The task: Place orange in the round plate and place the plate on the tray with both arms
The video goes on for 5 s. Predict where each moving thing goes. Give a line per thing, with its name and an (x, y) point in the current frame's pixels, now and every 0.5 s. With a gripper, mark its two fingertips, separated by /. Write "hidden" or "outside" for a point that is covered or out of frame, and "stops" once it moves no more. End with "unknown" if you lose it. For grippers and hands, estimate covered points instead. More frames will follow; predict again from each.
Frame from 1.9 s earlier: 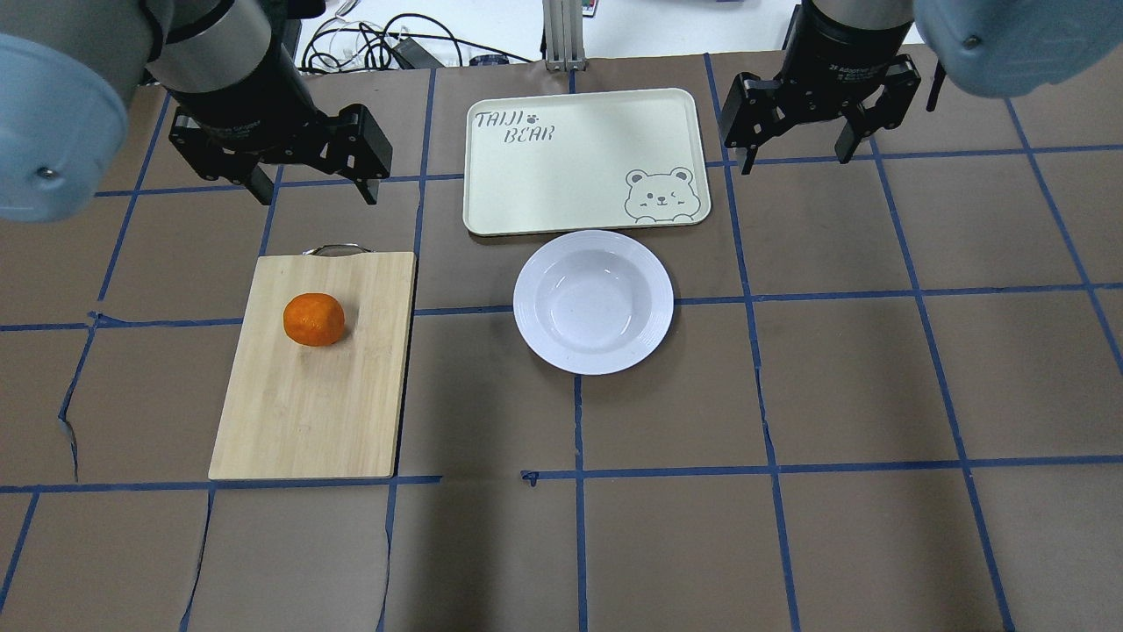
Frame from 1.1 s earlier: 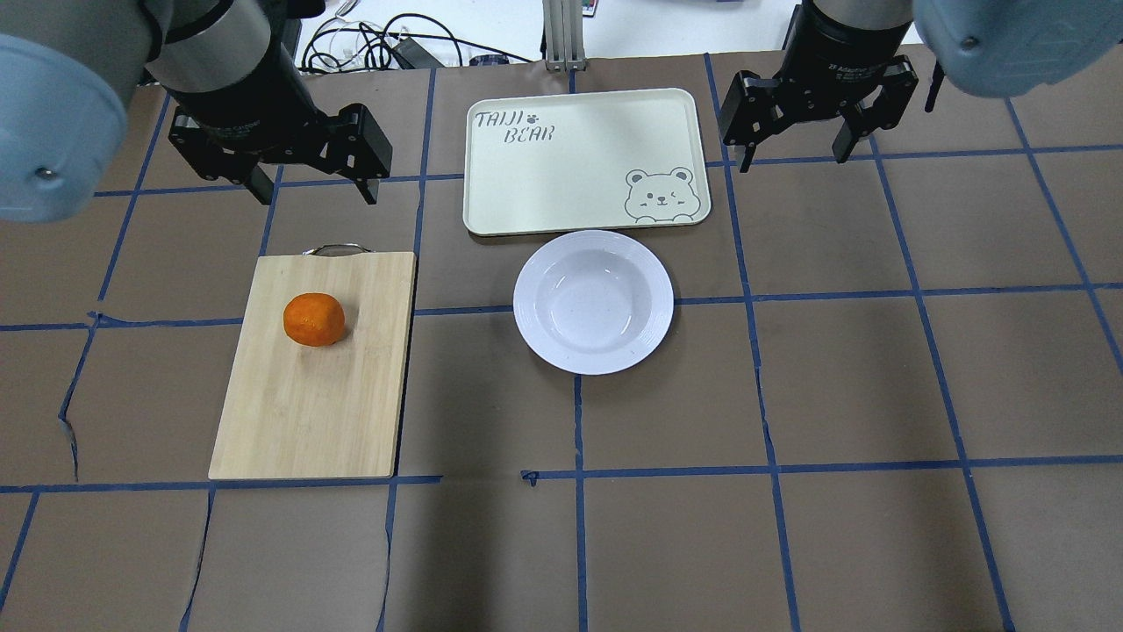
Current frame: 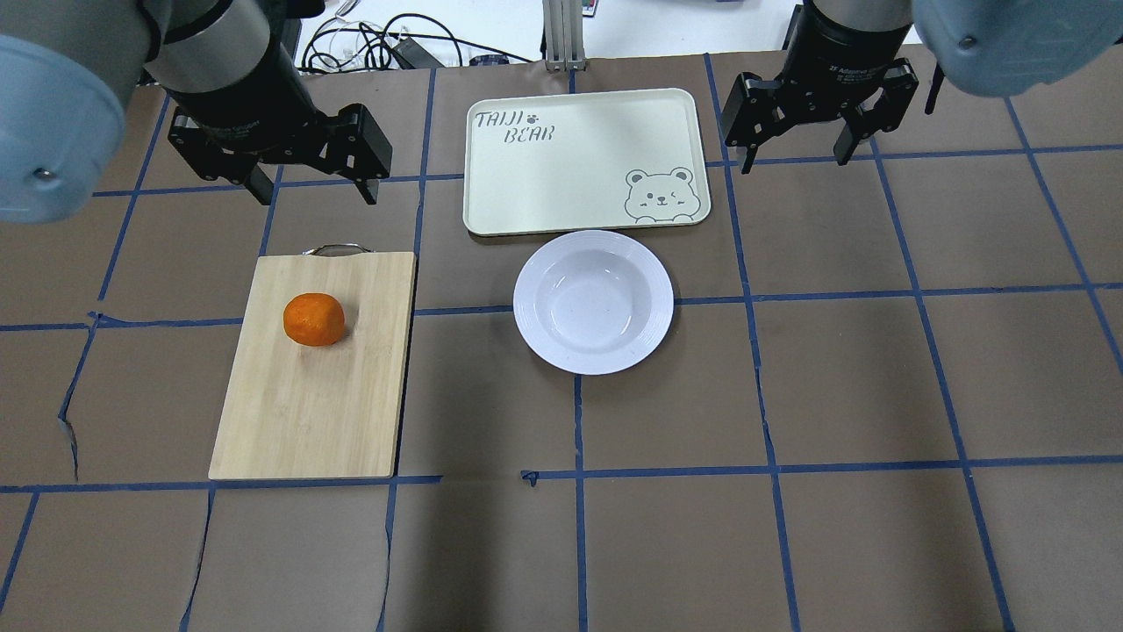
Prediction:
orange: (314, 320) (314, 320) (314, 320) (314, 320) (314, 320) (319, 311) (326, 300) (370, 288) (485, 275) (563, 276) (589, 297)
robot's left gripper: (273, 196)/(370, 195) (270, 195)/(367, 194) (234, 211)/(326, 205) (233, 264)/(309, 261) (280, 298)/(344, 300) (294, 308)/(350, 315) (300, 310)/(345, 316) (336, 270)/(383, 268) (466, 260)/(514, 245) (562, 287)/(606, 265) (563, 306)/(616, 282)
robot's right gripper: (749, 170)/(836, 163) (750, 173)/(838, 166) (754, 171)/(842, 164) (759, 168)/(847, 162) (761, 171)/(849, 163) (755, 200)/(840, 193) stops

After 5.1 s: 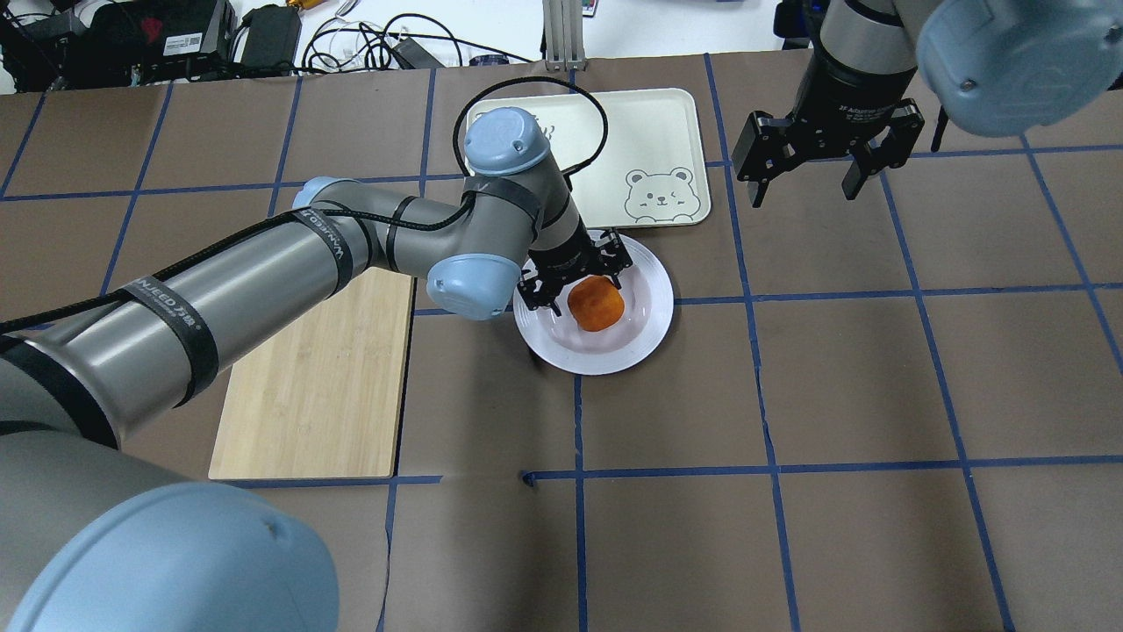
robot's left gripper: (559, 301)/(616, 275) (490, 244)/(555, 219) (381, 230)/(465, 216) (328, 221)/(421, 217) (274, 205)/(366, 213) (261, 201)/(354, 208) (255, 201)/(348, 209) (244, 203)/(338, 209) (238, 205)/(332, 211) stops
robot's right gripper: (758, 198)/(844, 192) (762, 185)/(851, 180) (742, 184)/(828, 187) (671, 208)/(740, 230) (656, 250)/(707, 282) (644, 256)/(681, 290) (653, 258)/(685, 287) (656, 255)/(683, 282) (650, 270)/(675, 293) (630, 287)/(654, 307) (625, 295)/(642, 308)

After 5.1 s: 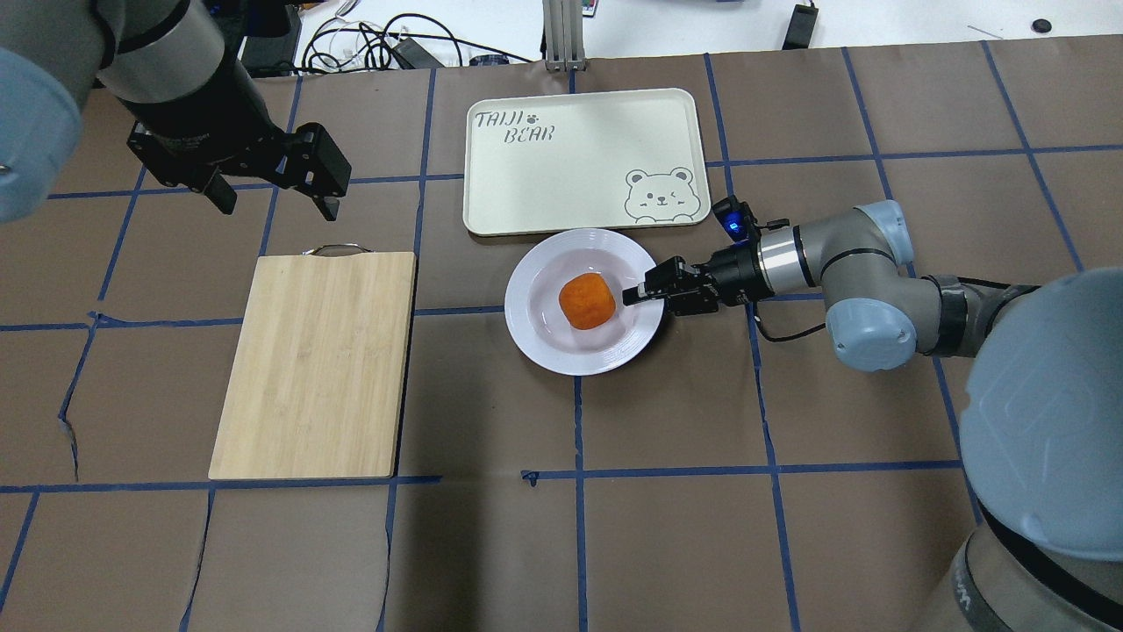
orange: (586, 300) (583, 299) (574, 294) (552, 256) (556, 169) (560, 129) (558, 137) (558, 155) (570, 167) (579, 170) (584, 172)
white round plate: (584, 302) (582, 301) (579, 297) (582, 256) (587, 169) (590, 132) (587, 139) (583, 152) stops
robot's right gripper: (626, 297)/(640, 307) (628, 300)/(638, 308) (632, 300)/(634, 302) (634, 269)/(636, 272) (639, 181)/(641, 185) (639, 139)/(641, 143) (632, 149)/(634, 152) (627, 157)/(632, 166) (636, 128)/(658, 161) (678, 109)/(719, 140) (712, 118)/(775, 138)

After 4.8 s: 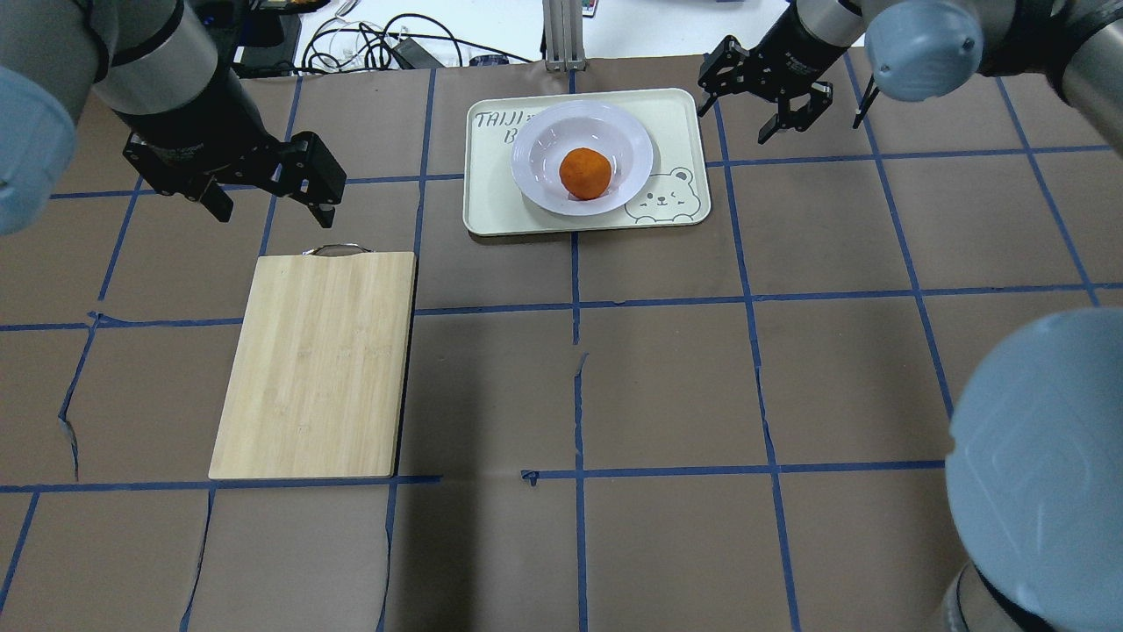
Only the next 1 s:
robot's right gripper: (704, 112)/(759, 137) (739, 139)/(820, 146) (764, 148)/(856, 149)

